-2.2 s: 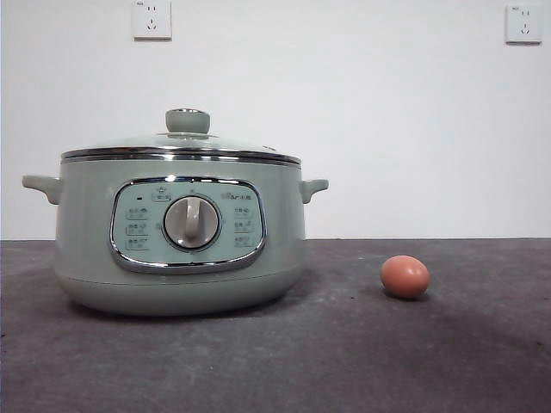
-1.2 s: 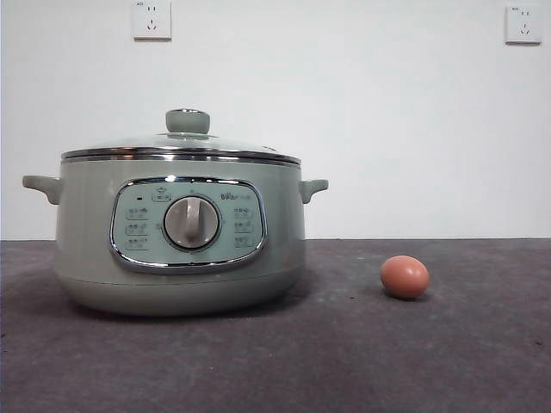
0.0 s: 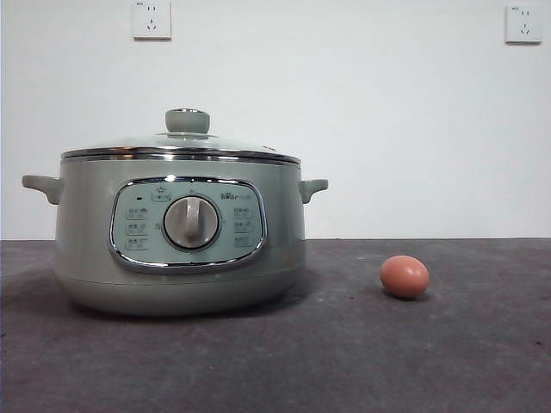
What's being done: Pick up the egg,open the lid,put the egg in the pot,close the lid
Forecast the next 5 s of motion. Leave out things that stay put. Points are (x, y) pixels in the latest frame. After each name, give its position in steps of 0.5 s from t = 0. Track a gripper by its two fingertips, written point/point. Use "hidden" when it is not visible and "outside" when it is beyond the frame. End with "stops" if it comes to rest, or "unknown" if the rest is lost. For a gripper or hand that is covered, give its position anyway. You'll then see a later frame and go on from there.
glass pot lid: (181, 144) (181, 144) (181, 144) (181, 144) (180, 141) (137, 13) hidden hidden hidden hidden hidden
brown egg: (405, 276) (405, 276) (405, 276) (405, 276) (405, 276) (405, 276) (405, 276) (405, 276) (405, 260) (357, 142) hidden
left gripper: outside (104, 33)/(152, 2) (160, 124)/(216, 110) (171, 128)/(207, 125) (170, 127)/(205, 123) outside outside outside outside outside outside
right gripper: outside outside outside outside outside (474, 52)/(547, 91) (409, 173)/(482, 193) (372, 270)/(440, 271) (380, 263)/(426, 256) (336, 142)/(379, 140) (216, 126)/(257, 132)

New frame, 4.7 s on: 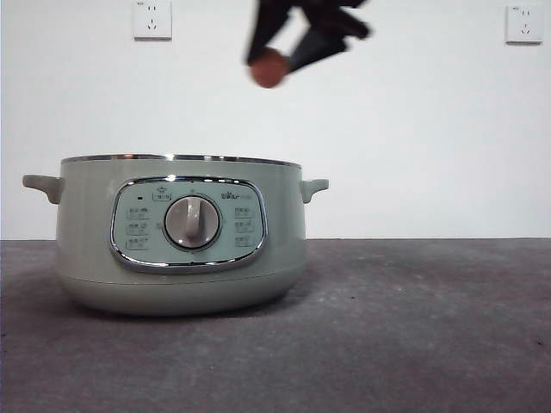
glass pot lid: hidden hidden hidden hidden hidden (138, 39) (172, 116) (180, 137) (181, 143) stops
left gripper: outside outside outside outside outside outside (167, 105)/(204, 101) (171, 119)/(207, 115) (171, 127)/(207, 125) (170, 128)/(208, 125) (167, 92)/(200, 83)
right gripper: (249, 64)/(288, 71) (186, 181)/(229, 186) (172, 221)/(217, 225) (175, 74)/(241, 99) outside outside outside outside outside outside outside

